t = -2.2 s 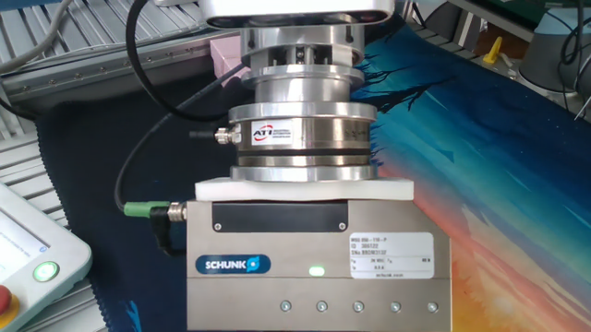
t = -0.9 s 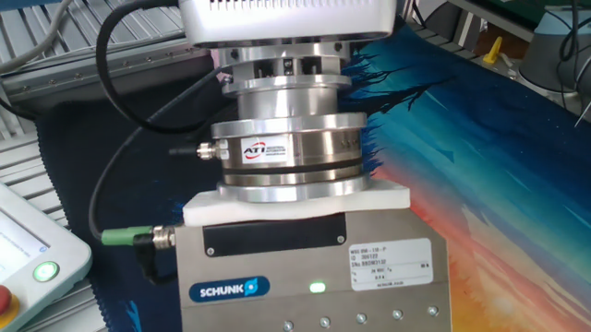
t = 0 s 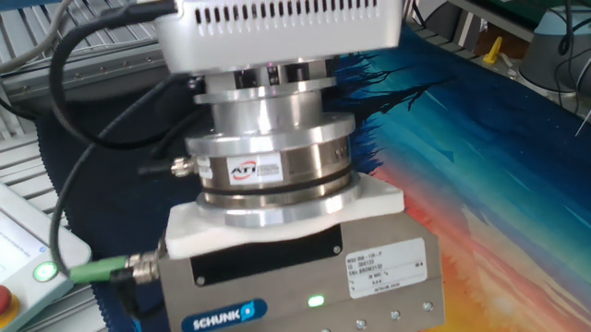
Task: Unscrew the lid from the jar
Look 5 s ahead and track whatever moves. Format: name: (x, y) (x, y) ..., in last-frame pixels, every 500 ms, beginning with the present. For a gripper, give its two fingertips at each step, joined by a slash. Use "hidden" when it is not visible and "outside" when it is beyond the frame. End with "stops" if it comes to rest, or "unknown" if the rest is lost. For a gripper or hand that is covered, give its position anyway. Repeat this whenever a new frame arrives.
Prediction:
Schunk parallel gripper: outside outside outside outside outside outside outside (249, 330)/(324, 319) (257, 330)/(331, 324) (266, 330)/(339, 330) outside

